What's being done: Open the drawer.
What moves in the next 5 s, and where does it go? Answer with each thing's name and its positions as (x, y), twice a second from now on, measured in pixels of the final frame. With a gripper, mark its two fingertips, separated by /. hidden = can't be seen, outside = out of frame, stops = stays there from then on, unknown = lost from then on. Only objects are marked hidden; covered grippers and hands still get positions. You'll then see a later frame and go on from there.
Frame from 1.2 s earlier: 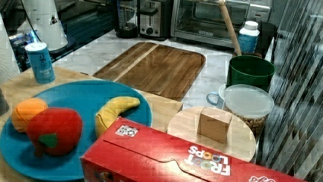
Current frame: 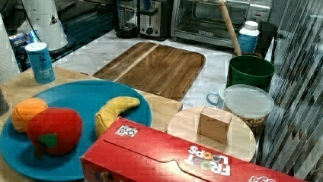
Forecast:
wooden drawer with black handle: hidden hidden hidden hidden hidden hidden hidden hidden hidden (100, 115) (115, 98)
black robot gripper: (123, 11)/(147, 9) (126, 30)/(151, 23) (123, 43)/(147, 35) (121, 55)/(142, 46) (118, 68)/(138, 58) (112, 78)/(132, 69) (105, 88)/(126, 80) (107, 92)/(128, 84) (114, 90)/(136, 83) (123, 87)/(144, 80) (136, 74)/(155, 70)

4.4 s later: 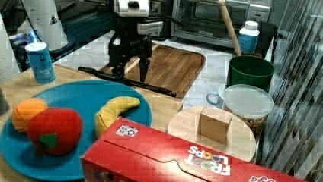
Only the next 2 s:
wooden drawer with black handle: (97, 118) (112, 101) (127, 84) (133, 77) (133, 77)
black robot gripper: (120, 89)/(142, 82) (134, 77)/(153, 72) (147, 65)/(163, 62) (152, 60)/(168, 57) (152, 60)/(168, 57)

